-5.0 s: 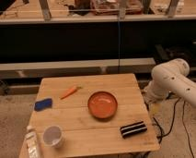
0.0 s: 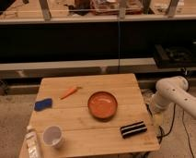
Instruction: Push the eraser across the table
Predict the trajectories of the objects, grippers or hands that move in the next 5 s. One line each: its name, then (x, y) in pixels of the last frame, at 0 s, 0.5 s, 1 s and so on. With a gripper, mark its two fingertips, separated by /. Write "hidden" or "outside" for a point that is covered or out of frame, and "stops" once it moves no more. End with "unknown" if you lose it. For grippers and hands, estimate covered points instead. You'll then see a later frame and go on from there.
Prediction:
robot's right gripper: (153, 125)/(145, 104) (153, 126)/(144, 105) (152, 127)/(143, 107) (150, 125)/(143, 111) (148, 125)/(142, 114) (145, 122)/(143, 119) (143, 124)/(142, 122) (141, 125)/(140, 124) stops

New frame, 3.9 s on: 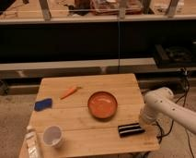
robot's right gripper: (140, 126)/(140, 124) (140, 126)/(140, 124) (140, 126)/(140, 124) (140, 126)/(140, 124) (140, 126)/(140, 124) (140, 126)/(140, 124) (140, 126)/(140, 124) (140, 126)/(140, 124) (142, 129)/(138, 122) (146, 134)/(135, 116) (147, 134)/(135, 114)

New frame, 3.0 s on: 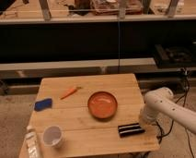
robot's right gripper: (140, 126)/(140, 124) (140, 126)/(140, 124) (142, 129)/(138, 122) (146, 134)/(135, 116) (147, 134)/(135, 114) (153, 124)/(141, 102) (158, 108)/(153, 98) (159, 106)/(159, 105) (161, 116)/(161, 114) (163, 124)/(162, 122) (161, 133)/(161, 131)

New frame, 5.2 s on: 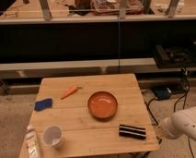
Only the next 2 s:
robot's right gripper: (159, 134)/(159, 132) (153, 135)/(152, 134) (149, 137)/(149, 135) (151, 135)/(150, 133) (148, 134)/(147, 133)

